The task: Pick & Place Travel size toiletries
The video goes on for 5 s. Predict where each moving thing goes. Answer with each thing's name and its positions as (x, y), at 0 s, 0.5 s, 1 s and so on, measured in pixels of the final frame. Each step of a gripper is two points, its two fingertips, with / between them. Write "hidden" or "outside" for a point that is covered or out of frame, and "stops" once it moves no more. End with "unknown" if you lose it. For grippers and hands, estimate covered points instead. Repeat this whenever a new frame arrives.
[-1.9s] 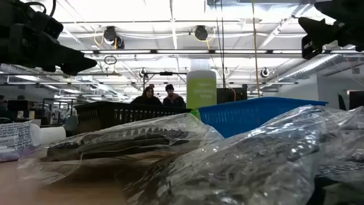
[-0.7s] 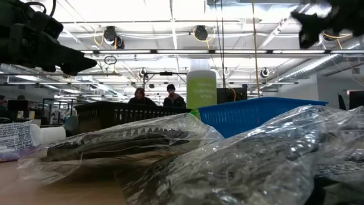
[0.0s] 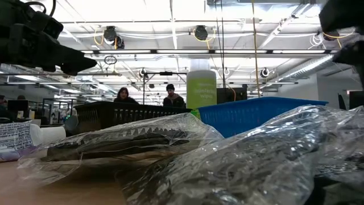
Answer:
dark blue flat packet: hidden hidden hidden hidden hidden hidden (311, 10) (263, 14) (231, 37) (226, 72) (234, 96)
robot's right gripper: outside outside outside outside outside outside (324, 16)/(312, 27) (261, 15)/(256, 20) (230, 42)/(231, 43) (224, 75)/(226, 74) (237, 103)/(239, 102)

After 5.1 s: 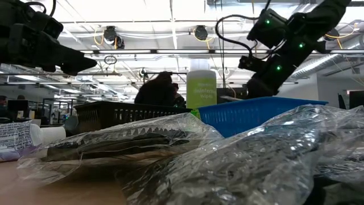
robot's right gripper: (236, 103)/(238, 102) (234, 102)/(237, 101) (231, 96)/(235, 95) (239, 1)/(233, 15) outside outside outside outside outside outside outside

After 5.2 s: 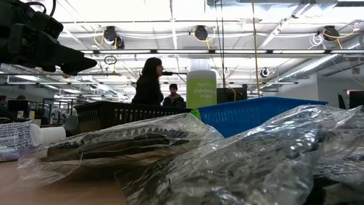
dark blue toiletry tube: hidden hidden (354, 23) (306, 46) (261, 61) (232, 53) (218, 47) (238, 56) (233, 71) (228, 87) (224, 101)
robot's right gripper: outside outside outside/(359, 25) (285, 43)/(276, 48) (238, 51)/(235, 54) (215, 45)/(211, 48) (213, 34)/(211, 38) (229, 46)/(230, 49) (214, 60)/(216, 62) (213, 85)/(215, 86) (217, 95)/(219, 96)

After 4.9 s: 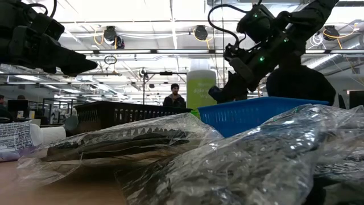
robot's left gripper: (99, 64)/(87, 58) (99, 64)/(87, 58) (99, 64)/(87, 58) (99, 64)/(87, 58) (99, 64)/(87, 58) (99, 62)/(88, 56) (99, 56)/(89, 43) (102, 61)/(98, 45) (95, 83)/(98, 72) (97, 84)/(105, 76) (74, 103)/(89, 102)
robot's right gripper: (215, 92)/(217, 94) (219, 98)/(222, 99) (217, 96)/(220, 98) (213, 89)/(216, 92) (216, 37)/(214, 45) (231, 9)/(224, 21) outside/(252, 10) (307, 1)/(291, 14) (309, 12)/(295, 20) (306, 17)/(294, 25) (305, 18)/(294, 26)

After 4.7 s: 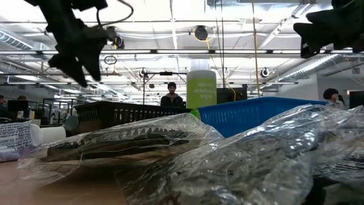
grey deodorant stick: (73, 125) (73, 125) (73, 125) (73, 125) (73, 125) (73, 125) (73, 125) (74, 122) (82, 100) (93, 63) (95, 48)
robot's left gripper: (89, 90)/(101, 84) (73, 109)/(88, 109) (75, 125)/(90, 128) (72, 136)/(86, 142) (72, 135)/(87, 141) (74, 136)/(84, 140) (74, 136)/(83, 141) (74, 135)/(83, 140) (91, 102)/(99, 102) (109, 54)/(111, 48) (108, 47)/(102, 38)
robot's right gripper: (305, 18)/(293, 26) (305, 16)/(294, 25) (305, 15)/(294, 24) (305, 16)/(294, 25) (305, 15)/(294, 25) (305, 14)/(294, 24) (305, 13)/(294, 22) stops

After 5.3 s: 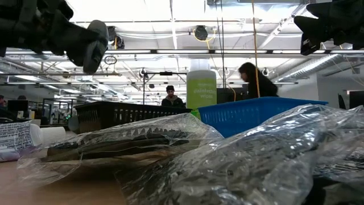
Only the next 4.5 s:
grey deodorant stick: (96, 47) (101, 42) (127, 53) (152, 64) (176, 85) (175, 86) (172, 90) (171, 92) (170, 95) hidden
robot's left gripper: (107, 43)/(100, 34) (111, 40)/(105, 30) (128, 44)/(124, 36) (161, 63)/(163, 57) (182, 84)/(186, 80) (180, 86)/(185, 82) (176, 90)/(182, 86) (176, 90)/(182, 86) (174, 92)/(181, 88) (172, 93)/(181, 89)

